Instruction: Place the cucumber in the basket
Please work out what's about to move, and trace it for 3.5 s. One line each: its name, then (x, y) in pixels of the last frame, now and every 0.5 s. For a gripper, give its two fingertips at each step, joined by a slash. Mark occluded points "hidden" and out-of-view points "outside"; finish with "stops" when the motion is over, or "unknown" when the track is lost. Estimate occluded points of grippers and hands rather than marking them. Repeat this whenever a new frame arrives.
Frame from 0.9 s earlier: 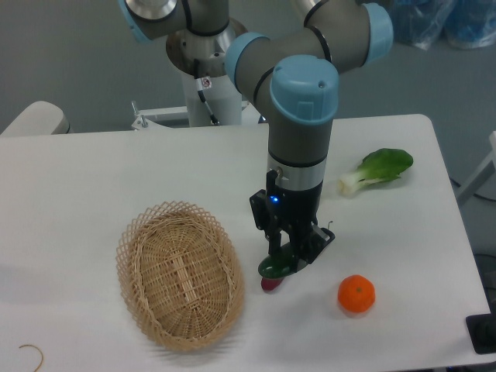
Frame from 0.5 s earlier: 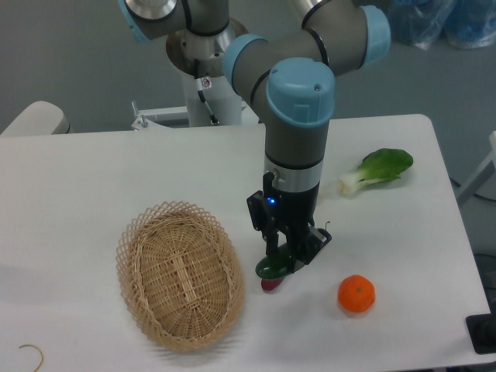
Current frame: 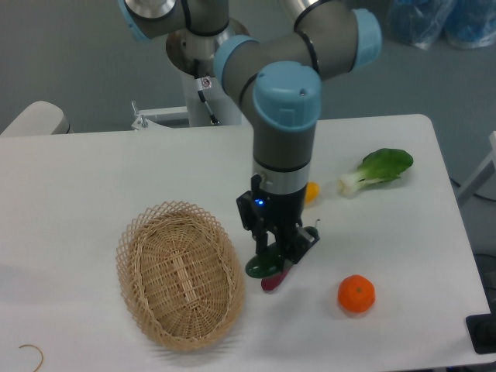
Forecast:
green cucumber: (277, 250) (236, 250) (196, 256) (191, 267) (185, 270) (180, 272) (180, 276) (181, 280)
gripper: (280, 266)/(264, 254) (238, 264)/(220, 257) (197, 269)/(178, 266) (197, 281)/(179, 281) (192, 285)/(174, 286) (185, 283)/(168, 283) (194, 283)/(151, 282) (196, 302)/(149, 296)

